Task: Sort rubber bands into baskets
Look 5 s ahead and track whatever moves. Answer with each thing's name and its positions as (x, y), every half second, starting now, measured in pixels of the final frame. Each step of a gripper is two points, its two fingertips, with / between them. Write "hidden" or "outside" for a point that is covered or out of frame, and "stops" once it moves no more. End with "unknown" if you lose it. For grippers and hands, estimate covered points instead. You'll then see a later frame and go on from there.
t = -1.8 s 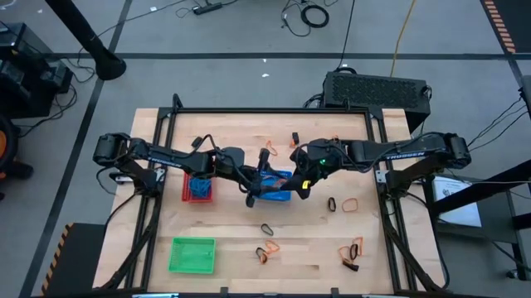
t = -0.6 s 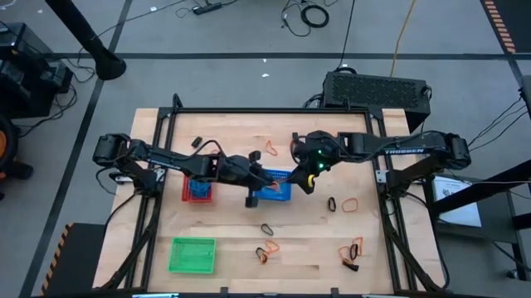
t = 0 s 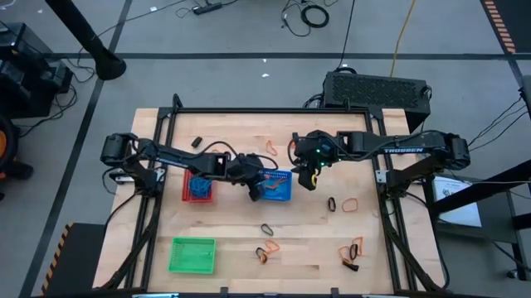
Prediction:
orange rubber band: (271, 148) (271, 148) (271, 148) (271, 148) (271, 148) (271, 148) hidden (283, 164) (278, 181) stops
robot's left gripper: (264, 178)/(264, 178) (269, 181)/(269, 182) (269, 179)/(271, 184) (269, 151)/(273, 157) (263, 143)/(268, 146) (266, 146)/(270, 150) (276, 150)/(276, 150) (286, 169)/(286, 170) (273, 180)/(273, 180) (272, 182)/(272, 182) (272, 186)/(272, 186)
robot's right gripper: (292, 171)/(293, 164) (295, 172)/(297, 166) (303, 175)/(305, 169) (302, 181)/(305, 174) (302, 183)/(306, 178) (302, 185)/(306, 180) (304, 190)/(307, 184) (303, 199)/(304, 192) (307, 214)/(307, 207) (328, 238)/(331, 231) (356, 238)/(361, 233)

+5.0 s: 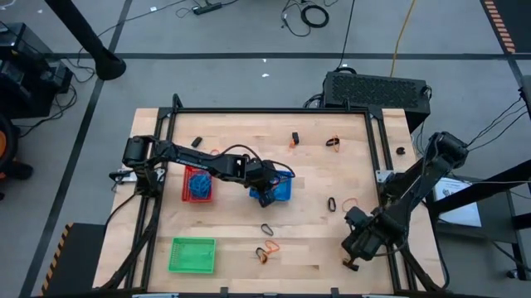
orange rubber band: hidden hidden hidden (346, 251) (341, 243) (328, 228) (314, 220) (304, 217) (302, 217) (299, 213) (285, 191)
robot's left gripper: (272, 186)/(272, 186) (271, 184)/(273, 188) (272, 188)/(275, 193) (274, 172)/(276, 179) (275, 172)/(277, 179) (300, 201)/(299, 207) (305, 213)/(304, 217) (304, 215)/(302, 219) (302, 222)/(301, 224) (302, 219)/(302, 219) (283, 193)/(283, 193)
robot's right gripper: (356, 238)/(361, 233) (359, 240)/(365, 235) (357, 240)/(361, 237) (360, 237)/(361, 237) (353, 237)/(353, 237) (336, 230)/(336, 230) (314, 221)/(314, 221) (305, 215)/(305, 215) (305, 216)/(305, 216) (306, 213)/(308, 211) (309, 217)/(313, 211)

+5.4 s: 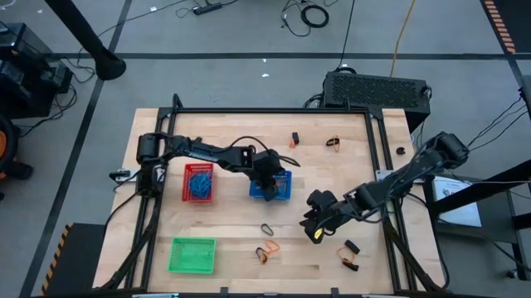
orange rubber band: (272, 246) (272, 246) (272, 246) (272, 246) hidden hidden hidden hidden (279, 189) stops
robot's left gripper: (276, 187)/(276, 187) (279, 183)/(280, 190) (277, 184)/(278, 193) (283, 219)/(281, 229) (284, 241)/(281, 251) (279, 239)/(277, 249) (277, 247)/(277, 248) (292, 240)/(292, 240) (286, 190)/(286, 190) (277, 180)/(277, 180) (276, 183)/(276, 183)
robot's right gripper: (301, 223)/(304, 217) (297, 224)/(300, 218) (296, 224)/(300, 218) (304, 241)/(308, 236) (315, 256)/(317, 249) (315, 260)/(318, 253) (314, 259)/(317, 253) (312, 256)/(315, 250) (309, 251)/(313, 246) (301, 229)/(306, 227) (296, 219)/(301, 216)

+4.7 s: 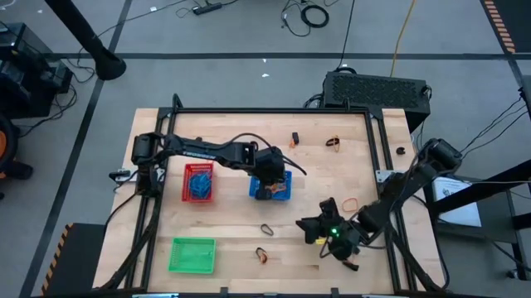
orange rubber band: (213, 156) hidden hidden (213, 156) (213, 156) (213, 156) (213, 156) (213, 156) (213, 157) (248, 166) hidden
robot's left gripper: (277, 181)/(277, 181) (277, 182)/(277, 182) (276, 177)/(279, 182) (294, 185)/(298, 191) (262, 173)/(267, 178) (209, 140)/(214, 144) (206, 145)/(210, 149) (209, 151)/(213, 155) (216, 155)/(216, 156) (256, 161)/(257, 162) (273, 176)/(273, 176)
robot's right gripper: (297, 222)/(302, 220) (300, 204)/(305, 199) (323, 187)/(326, 178) (331, 190)/(332, 181) (338, 191)/(340, 183) (325, 194)/(329, 187) (314, 200)/(319, 194) (306, 209)/(311, 204) (306, 212)/(310, 206) (309, 213)/(312, 205) (317, 210)/(318, 201)

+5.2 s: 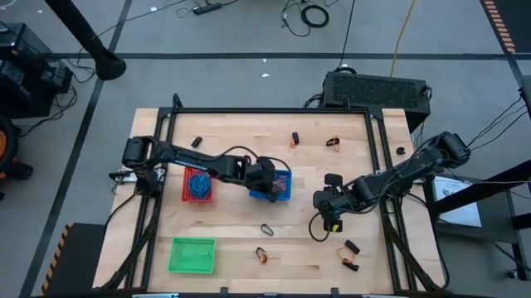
robot's left gripper: (273, 183)/(273, 184) (271, 183)/(274, 186) (276, 192)/(278, 196) (270, 236)/(269, 241) (277, 253)/(276, 258) (270, 258)/(269, 263) (262, 259)/(260, 264) (267, 259)/(265, 264) (267, 258)/(264, 263) (266, 256)/(263, 261) (265, 260)/(265, 261)
robot's right gripper: (320, 209)/(321, 200) (323, 208)/(324, 199) (332, 207)/(333, 198) (327, 211)/(328, 202) (326, 212)/(327, 203) (327, 212)/(327, 203) (324, 209)/(325, 200) stops

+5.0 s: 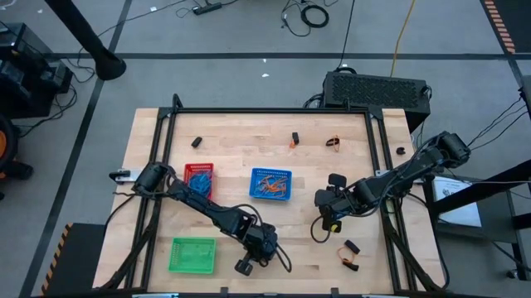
robot's left gripper: (265, 260)/(265, 261) (267, 255)/(266, 258) (264, 255)/(263, 261) (262, 256)/(262, 262) (268, 254)/(266, 260) (273, 251)/(270, 257) (270, 251)/(268, 257) (269, 254)/(269, 254) (270, 249)/(270, 249) (270, 246)/(268, 254) (272, 250)/(269, 259)

